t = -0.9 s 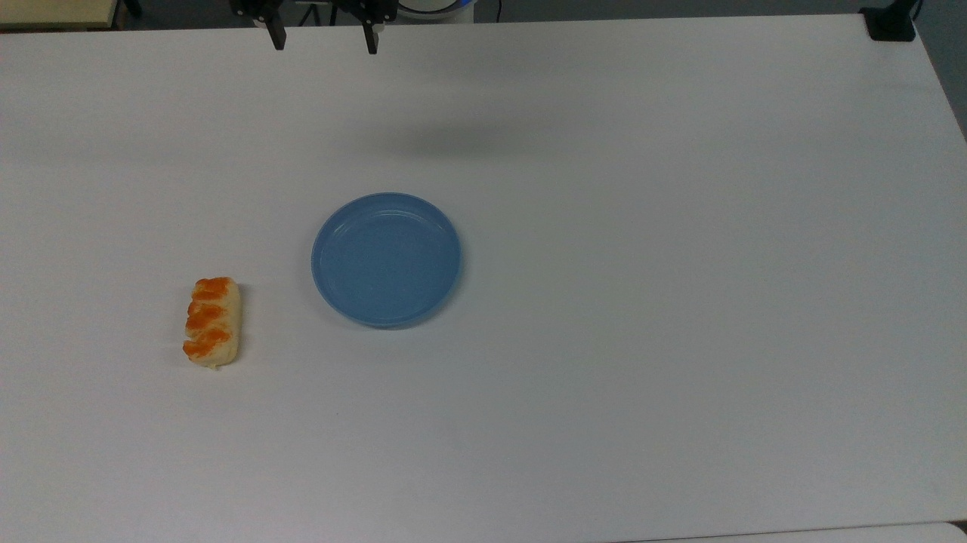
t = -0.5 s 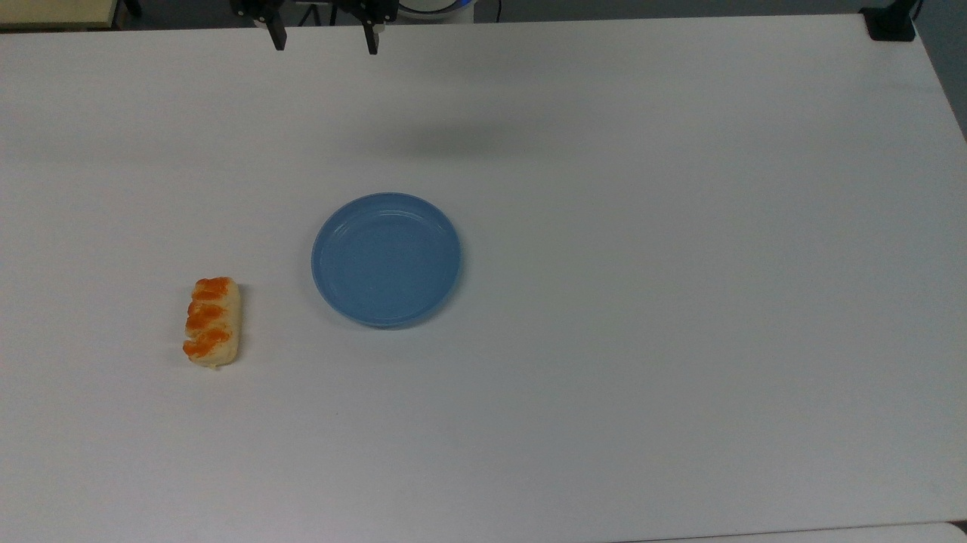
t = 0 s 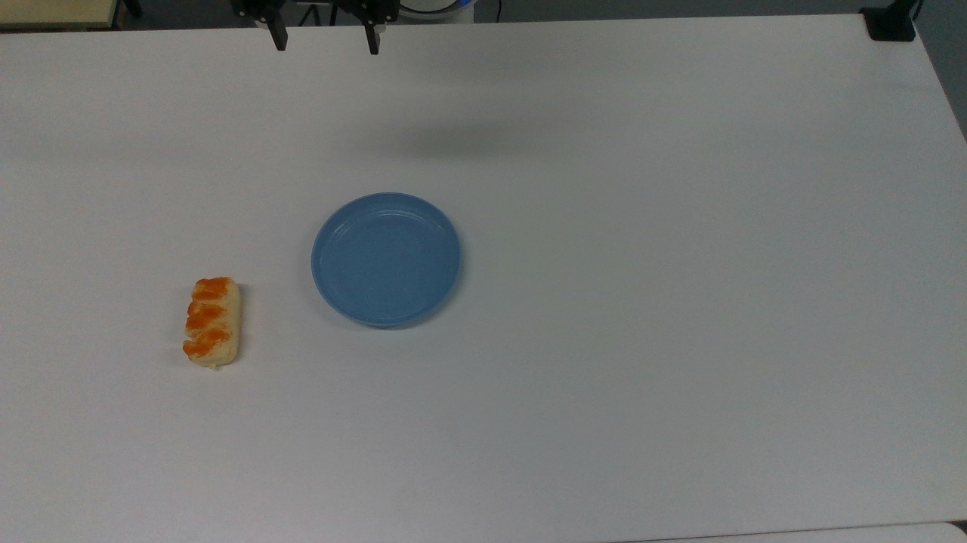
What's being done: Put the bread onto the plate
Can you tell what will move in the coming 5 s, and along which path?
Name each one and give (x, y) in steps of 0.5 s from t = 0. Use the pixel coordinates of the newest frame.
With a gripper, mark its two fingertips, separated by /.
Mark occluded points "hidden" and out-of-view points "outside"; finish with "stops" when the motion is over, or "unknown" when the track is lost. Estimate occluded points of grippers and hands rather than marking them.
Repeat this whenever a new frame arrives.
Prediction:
orange-topped bread roll: (213, 321) (213, 321) (213, 321) (213, 321) (213, 321) (210, 323) (215, 318) (328, 234) (375, 237) (383, 237) (385, 237)
gripper: (288, 46)/(372, 49) (279, 45)/(363, 49) (196, 114)/(279, 124) (174, 235)/(249, 248) (169, 284)/(239, 298) (185, 306)/(229, 316) (198, 306)/(216, 310) (317, 218)/(334, 219) (361, 224)/(377, 226) (358, 230)/(398, 236) (322, 191)/(391, 202)

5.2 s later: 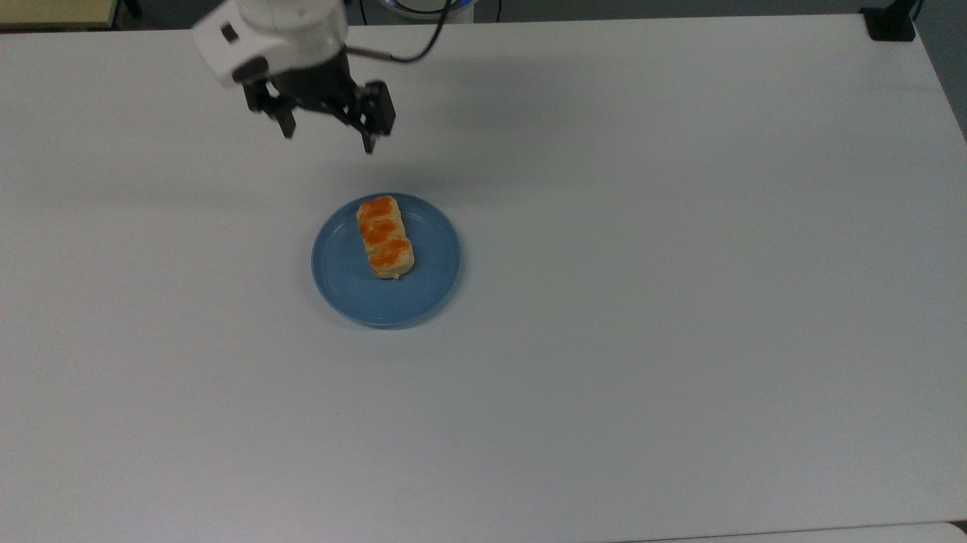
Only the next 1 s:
gripper: (296, 137)/(368, 151) outside/(330, 4) (249, 5)/(332, 12)

